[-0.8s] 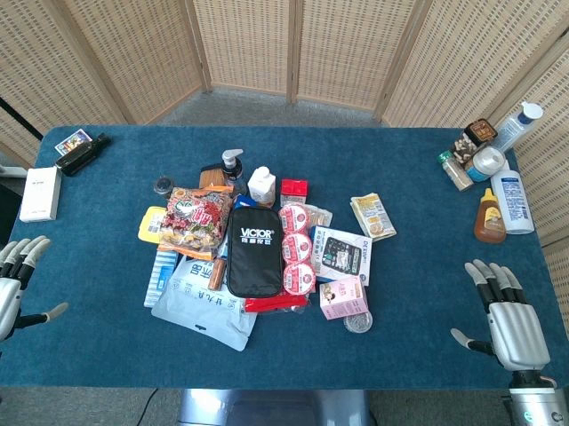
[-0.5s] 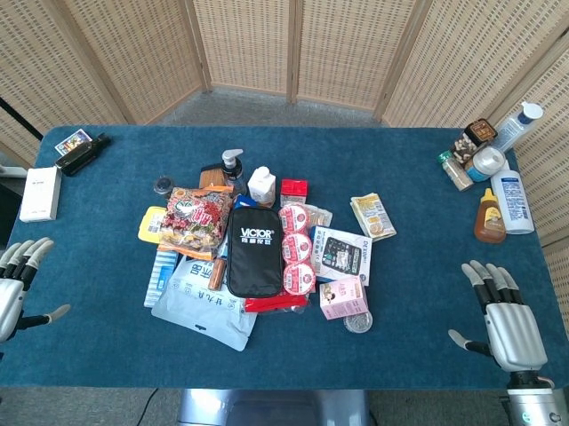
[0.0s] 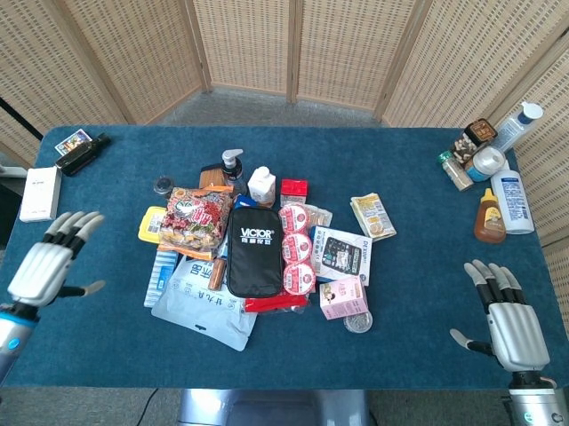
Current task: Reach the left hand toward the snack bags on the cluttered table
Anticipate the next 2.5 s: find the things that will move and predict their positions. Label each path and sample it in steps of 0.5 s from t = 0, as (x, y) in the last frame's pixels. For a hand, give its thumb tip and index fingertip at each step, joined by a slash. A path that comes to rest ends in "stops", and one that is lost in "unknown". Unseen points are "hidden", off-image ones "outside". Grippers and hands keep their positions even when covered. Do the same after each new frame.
orange snack bag: (195, 222) (195, 222) (197, 221) (202, 217) (204, 212) (205, 213)
left robot hand: (104, 282)/(104, 217) (150, 261)/(163, 198) (182, 248)/(203, 188) (189, 244)/(211, 190) (193, 239)/(213, 193) (195, 238)/(212, 196)
right robot hand: (451, 330)/(466, 264) (460, 325)/(478, 259) (466, 321)/(488, 255) stops

